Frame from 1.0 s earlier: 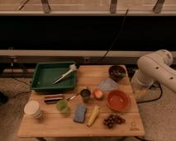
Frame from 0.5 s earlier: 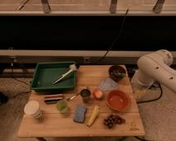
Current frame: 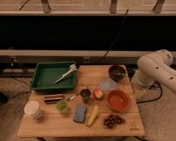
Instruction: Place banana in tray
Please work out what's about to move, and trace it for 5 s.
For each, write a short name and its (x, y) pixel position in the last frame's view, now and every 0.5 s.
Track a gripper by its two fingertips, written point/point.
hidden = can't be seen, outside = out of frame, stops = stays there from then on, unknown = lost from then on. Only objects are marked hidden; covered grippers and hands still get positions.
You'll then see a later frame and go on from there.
robot's right gripper: (136, 100)/(131, 84) (136, 100)/(131, 84) (136, 100)/(131, 84) (136, 100)/(131, 84) (124, 106)/(117, 90) (108, 111)/(99, 97) (105, 117)/(95, 104) (104, 120)/(93, 107) (102, 120)/(91, 108) (102, 119)/(92, 109) (98, 115)/(97, 114)

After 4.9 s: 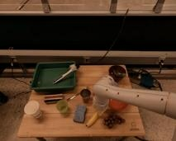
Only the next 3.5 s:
yellow banana: (94, 118) (94, 112) (87, 98) (78, 86) (70, 82) (65, 78) (63, 76) (63, 75)
robot's right gripper: (98, 115)/(96, 114) (98, 111)/(97, 110) (94, 93)/(93, 92) (82, 83)/(81, 82) (74, 80)/(73, 79) (69, 77)/(67, 75) (71, 78)/(65, 71) (71, 78)/(65, 71)

